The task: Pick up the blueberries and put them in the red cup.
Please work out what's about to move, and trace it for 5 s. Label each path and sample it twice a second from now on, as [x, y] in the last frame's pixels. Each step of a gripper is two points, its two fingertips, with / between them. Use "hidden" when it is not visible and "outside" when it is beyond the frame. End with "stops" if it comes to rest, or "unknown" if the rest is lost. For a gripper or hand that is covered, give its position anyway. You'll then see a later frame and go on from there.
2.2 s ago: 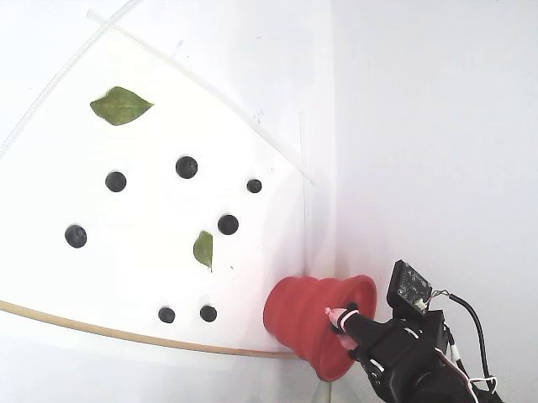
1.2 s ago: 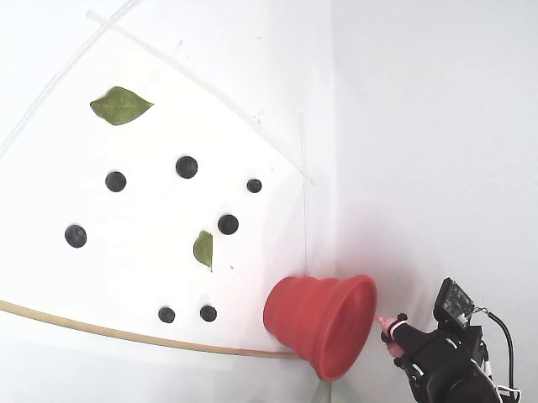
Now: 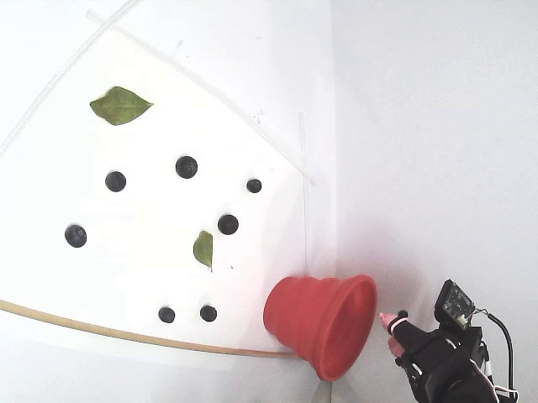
pink-tipped black gripper: [380, 316]/[389, 342] [368, 291]/[379, 318] [345, 276]/[358, 304] [324, 261]/[339, 291] [321, 243]/[337, 275] [290, 243]/[307, 274] [259, 243]/[277, 274] [234, 242]/[253, 271] [229, 230]/[248, 260] [224, 219]/[242, 249] [218, 213]/[235, 243]

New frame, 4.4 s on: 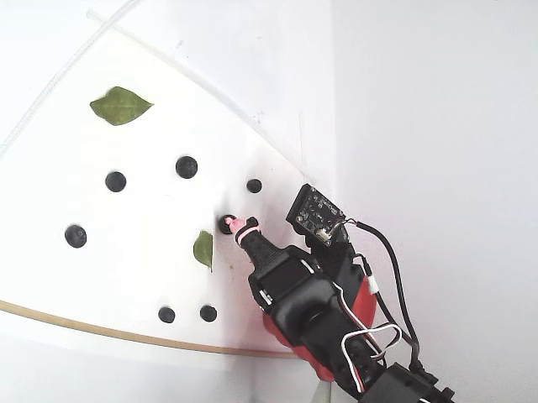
blueberry: [228, 224] [228, 224] [228, 224] hidden hidden hidden hidden hidden hidden hidden [293, 251]
pink-tipped black gripper: [226, 220]/[244, 250] [219, 215]/[235, 244] [214, 206]/[231, 237] [210, 205]/[227, 235] [212, 204]/[225, 232] [215, 207]/[227, 233] [218, 211]/[230, 236] [220, 216]/[233, 238] [239, 221]/[251, 243] [257, 225]/[270, 248] [277, 232]/[290, 254]

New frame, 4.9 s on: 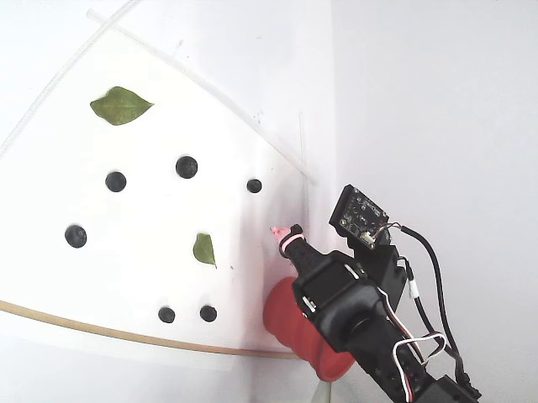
blueberry: [288, 249] [313, 260] [335, 275] [351, 301] [361, 321] [381, 325] [380, 332] hidden hidden hidden hidden
pink-tipped black gripper: [272, 229]/[285, 252] [298, 241]/[312, 264] [320, 257]/[334, 281] [336, 283]/[349, 307] [347, 304]/[359, 327] [370, 308]/[380, 332] [368, 317]/[377, 341] [365, 319]/[375, 345] [363, 315]/[375, 341] [350, 302]/[363, 329] [341, 280]/[355, 307]

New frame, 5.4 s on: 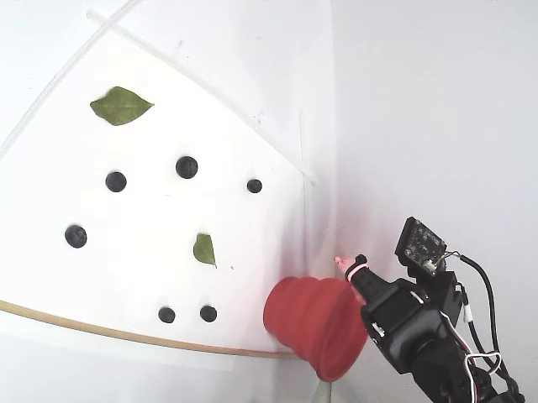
pink-tipped black gripper: [336, 259]/[351, 288] [300, 246]/[317, 275] [282, 229]/[300, 259] [274, 216]/[291, 246] [266, 202]/[283, 233] [259, 189]/[274, 220] [255, 176]/[269, 208] [253, 170]/[264, 202] [243, 170]/[255, 201] [239, 169]/[250, 198] [240, 168]/[249, 195]

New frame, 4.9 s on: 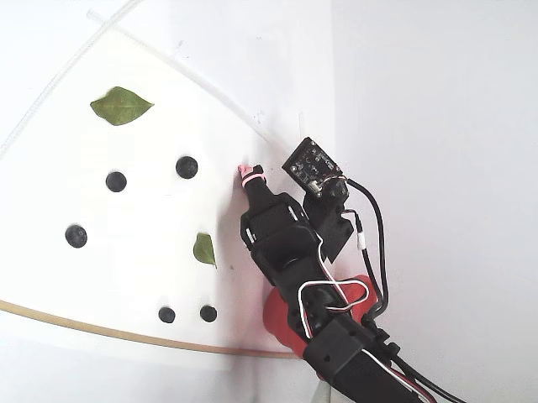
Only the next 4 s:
pink-tipped black gripper: [240, 167]/[250, 195] [240, 172]/[248, 196] [239, 176]/[247, 197] [239, 188]/[248, 209] [254, 199]/[264, 220] [276, 209]/[287, 231] [298, 225]/[309, 247] [321, 242]/[331, 264] [343, 259]/[353, 281]

